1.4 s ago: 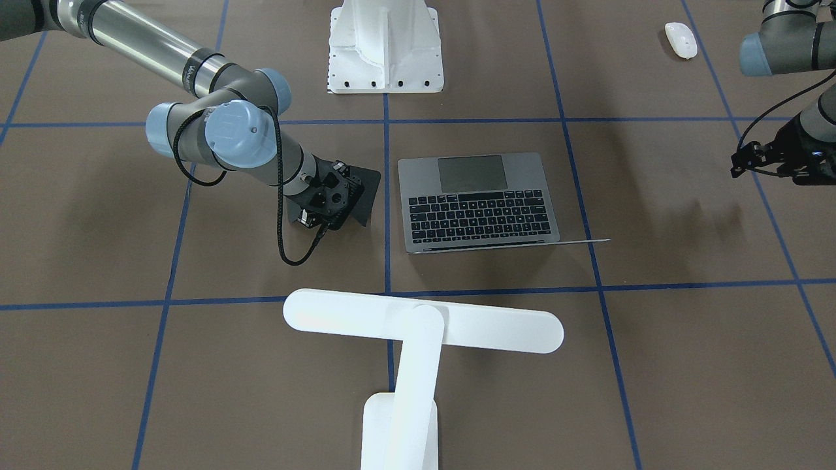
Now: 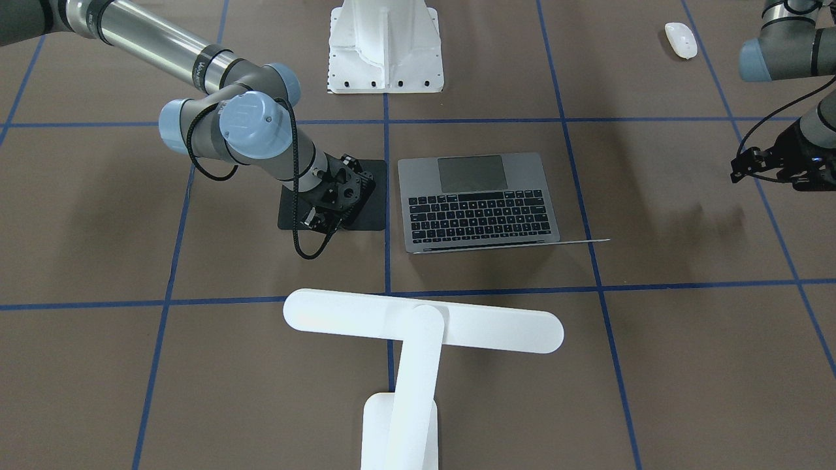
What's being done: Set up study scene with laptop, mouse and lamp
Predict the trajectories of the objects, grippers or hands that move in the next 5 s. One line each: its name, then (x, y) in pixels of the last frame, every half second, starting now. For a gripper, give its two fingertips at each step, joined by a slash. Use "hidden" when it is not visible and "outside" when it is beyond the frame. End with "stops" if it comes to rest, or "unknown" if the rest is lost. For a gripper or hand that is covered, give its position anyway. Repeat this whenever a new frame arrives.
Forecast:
robot's left gripper: (777, 179)/(734, 179) (777, 181)/(734, 181) (778, 170)/(735, 171) (785, 126)/(743, 129) (787, 84)/(751, 90) (772, 71)/(738, 78) (734, 87)/(700, 96) (726, 75)/(691, 82) (735, 64)/(700, 71) (722, 57)/(687, 63) (707, 49)/(671, 54)
robot's right gripper: (359, 202)/(344, 225) (359, 203)/(333, 242) (313, 230)/(277, 265) (264, 219)/(217, 249) (235, 222)/(180, 243) (233, 220)/(176, 236) (234, 220)/(177, 236) (233, 220)/(177, 235) (239, 216)/(182, 230) (243, 212)/(186, 226) (249, 209)/(193, 222)

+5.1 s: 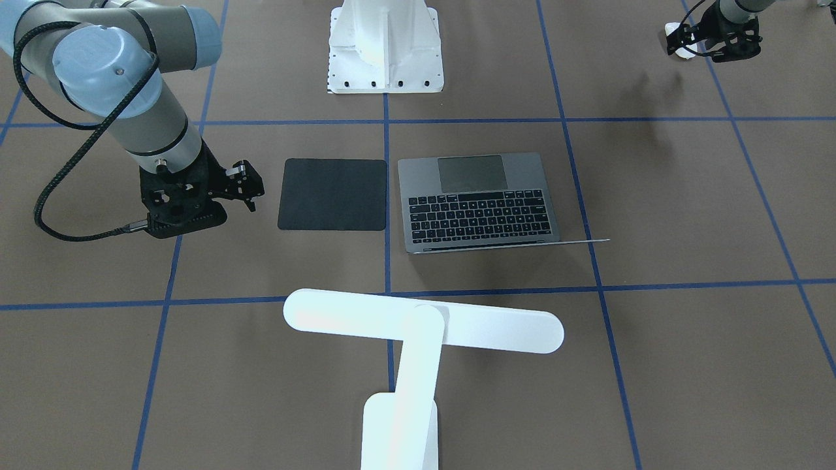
robot's left gripper: (705, 47)/(669, 52) (705, 42)/(670, 45) (712, 42)/(677, 44) (700, 40)/(667, 42) (699, 38)/(665, 39) (699, 35)/(665, 36) (697, 36)/(663, 36) (699, 36)/(665, 37) (696, 35)/(665, 36) stops
robot's right gripper: (250, 208)/(194, 221) (254, 206)/(199, 220) (259, 204)/(204, 218) (259, 204)/(204, 218) (259, 202)/(205, 216) (259, 202)/(204, 216) (259, 201)/(204, 216) (259, 200)/(205, 215) stops

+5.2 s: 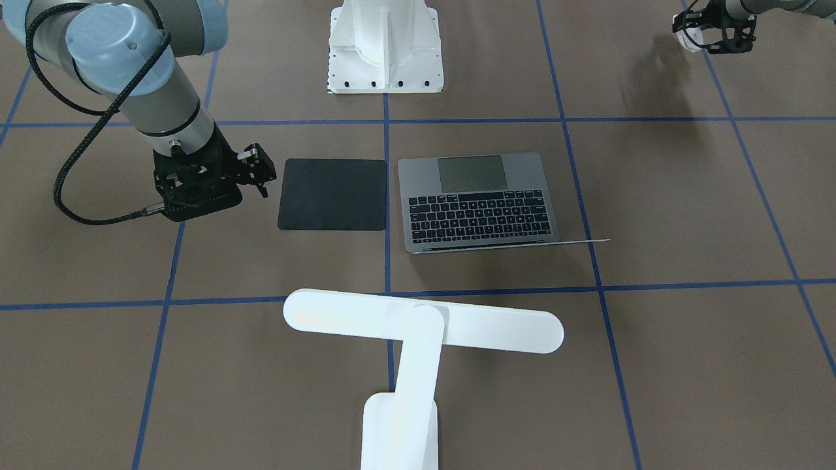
white computer mouse: (688, 34) (657, 28) (626, 21) (573, 38) (512, 62) (446, 88) (379, 113) (352, 140) (336, 167) (330, 183) (331, 186)
robot's left gripper: (695, 28)/(673, 28) (673, 15)/(653, 16) (638, 11)/(618, 14) (569, 34)/(550, 39) (516, 55)/(495, 62) (442, 71)/(418, 79) (384, 104)/(357, 109) (347, 147)/(318, 149) (338, 170)/(309, 173) (349, 182)/(321, 185) (349, 183)/(321, 186)
robot's right gripper: (263, 194)/(208, 210) (262, 193)/(207, 209) (262, 194)/(207, 210) (262, 195)/(207, 210) (260, 196)/(205, 211) (244, 201)/(188, 214) (170, 219)/(110, 224) (116, 226)/(55, 225) (109, 225)/(49, 223) stops

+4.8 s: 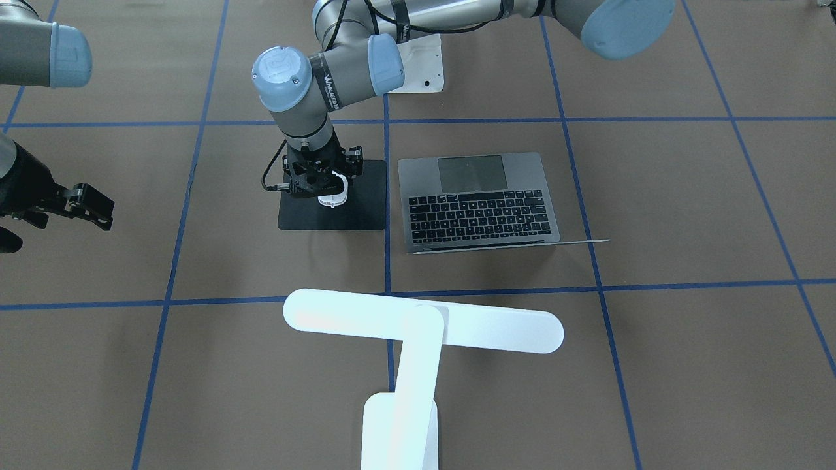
robot's left gripper: (349, 183)/(321, 186) (347, 183)/(319, 186) (344, 182)/(316, 185) (344, 179)/(315, 182) (348, 175)/(306, 179) (342, 170)/(298, 173) (383, 161)/(336, 161) (478, 165)/(430, 163) (600, 172)/(551, 168) (752, 173)/(698, 170) outside/(832, 174)
robot's right gripper: (107, 224)/(47, 223) (107, 224)/(47, 223) (107, 225)/(47, 223) (107, 225)/(46, 223) (106, 225)/(46, 223) (89, 228)/(27, 225) (74, 230)/(11, 227) (38, 230)/outside outside outside outside

